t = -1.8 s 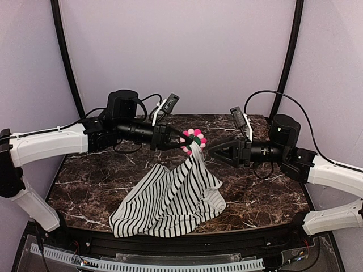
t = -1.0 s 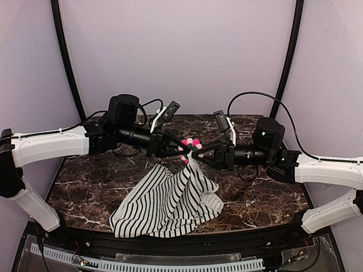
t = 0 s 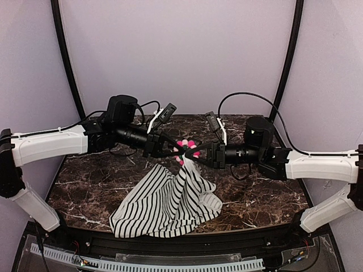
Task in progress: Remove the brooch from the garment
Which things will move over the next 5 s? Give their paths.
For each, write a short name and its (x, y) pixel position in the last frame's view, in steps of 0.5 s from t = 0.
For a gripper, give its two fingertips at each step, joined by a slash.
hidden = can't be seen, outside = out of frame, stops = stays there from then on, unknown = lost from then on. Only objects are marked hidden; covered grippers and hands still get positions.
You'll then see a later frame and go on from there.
pink flower brooch: (187, 152) (185, 153) (184, 154) (183, 155) (187, 156) (187, 154) (187, 153) (187, 152) (182, 153) (180, 159) (180, 162)
left gripper: (185, 153)/(185, 151) (183, 154)/(183, 152) (182, 155)/(182, 152) (181, 156)/(181, 153) (185, 157)/(185, 155) (186, 155)/(186, 152) (186, 153)/(186, 151) (185, 153)/(185, 151) (181, 154)/(181, 152) (179, 160)/(179, 157) (178, 163)/(178, 161)
right gripper: (185, 155)/(186, 152) (184, 155)/(185, 153) (183, 155)/(184, 154) (182, 156)/(183, 154) (193, 151)/(193, 148) (195, 155)/(195, 151) (191, 156)/(191, 152) (187, 155)/(187, 152) (182, 155)/(182, 153) (180, 161)/(180, 159) (180, 164)/(180, 162)

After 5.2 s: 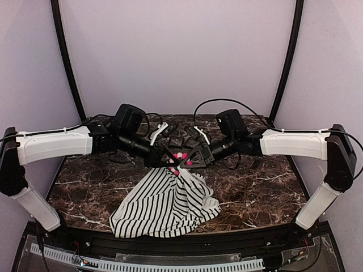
pink flower brooch: (179, 164) (187, 158) (186, 156) (184, 151) (181, 149) (177, 148) (172, 143) (164, 131) (165, 126) (170, 127) (175, 130)
black and white striped garment: (166, 206) (167, 204) (167, 203) (167, 202) (169, 198) (176, 189) (203, 172) (248, 157) (263, 164) (260, 172) (259, 178)
left gripper: (178, 164)/(178, 162) (184, 159)/(184, 157) (185, 157)/(185, 155) (183, 153)/(183, 150) (180, 151)/(180, 148) (177, 150)/(177, 148) (171, 144)/(171, 142) (164, 132)/(164, 130) (164, 127)/(164, 125) (168, 128)/(168, 126) (172, 132)/(172, 129)
right gripper: (180, 165)/(180, 163) (184, 159)/(184, 156) (194, 153)/(194, 149) (191, 173)/(192, 168) (190, 165)/(191, 162) (199, 147)/(200, 144) (223, 127)/(224, 125) (260, 112)/(261, 110) (270, 122)/(272, 120) (239, 137)/(240, 133) (207, 151)/(208, 143)

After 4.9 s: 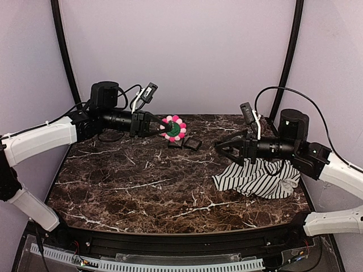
pink flower brooch: (173, 128) (178, 137) (180, 145) (181, 151) stops
left gripper: (171, 129)/(171, 127) (176, 139)/(176, 136) (177, 146)/(177, 144) (179, 152)/(179, 150) stops
right gripper: (216, 148)/(216, 143) (188, 155)/(192, 143) (183, 154)/(186, 144) (178, 155)/(183, 144) (178, 156)/(183, 146) (179, 158)/(183, 148) (178, 158)/(183, 149) (178, 158)/(182, 150) stops

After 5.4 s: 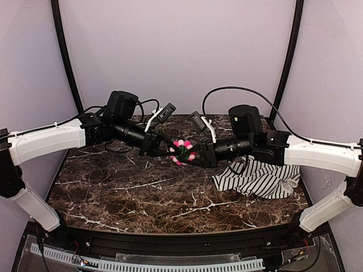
pink flower brooch: (183, 152) (183, 152) (183, 152) (183, 152) (183, 152) (183, 152) (183, 151) (184, 148) (188, 140) (193, 131) (195, 128)
left gripper: (181, 153)/(181, 151) (181, 153)/(181, 151) (181, 153)/(181, 151) (181, 153)/(181, 151) (181, 153)/(181, 151) (181, 153)/(181, 151) (181, 152)/(181, 150) (179, 150)/(177, 145) (178, 146)/(172, 135) (194, 150)/(182, 132) (199, 145)/(185, 127)
right gripper: (178, 159)/(182, 152) (183, 156)/(186, 150) (188, 153)/(191, 147) (187, 155)/(191, 149) (185, 158)/(189, 152) (184, 159)/(187, 153) (183, 158)/(185, 154) (184, 154)/(186, 151) (188, 147)/(189, 144) (193, 138)/(194, 136) (195, 135)/(196, 133)

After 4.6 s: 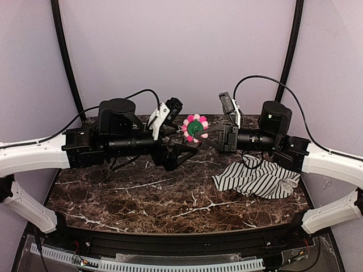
pink flower brooch: (195, 128) (195, 128) (195, 130) (197, 130) (197, 131) (195, 133) (195, 133) (195, 132) (195, 137) (195, 141) (196, 142)
left gripper: (199, 151)/(185, 131) (199, 142)/(185, 126) (198, 139)/(187, 126) (197, 137)/(193, 134) (198, 138)/(193, 134) (200, 144)/(189, 132) (200, 146)/(188, 133) (199, 145)/(188, 132) (198, 142)/(188, 128) (197, 146)/(190, 136) (197, 147)/(192, 140)
right gripper: (195, 135)/(196, 133) (195, 135)/(196, 133) (195, 137)/(196, 135) (197, 138)/(198, 135) (198, 138)/(199, 136) (195, 140)/(196, 138) (195, 140)/(196, 138) (195, 140)/(196, 138) (195, 145)/(196, 143) (196, 149)/(197, 147) (196, 150)/(197, 147)

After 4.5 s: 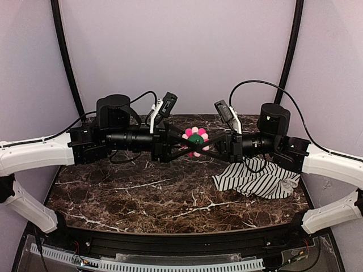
pink flower brooch: (195, 141) (196, 142) (196, 143) (186, 139) (168, 132) (163, 128) (162, 127) stops
left gripper: (197, 146)/(190, 136) (197, 147)/(192, 140) (197, 147)/(194, 143) (187, 143)/(185, 140) (169, 135)/(168, 133) (164, 131)/(163, 129) (163, 130)/(162, 128) stops
right gripper: (196, 149)/(197, 147) (196, 150)/(197, 147) (197, 150)/(198, 147) (188, 150)/(190, 146) (173, 148)/(176, 145) (162, 147)/(168, 142) (159, 147)/(166, 141) (156, 146)/(165, 141) (157, 145)/(165, 141) stops

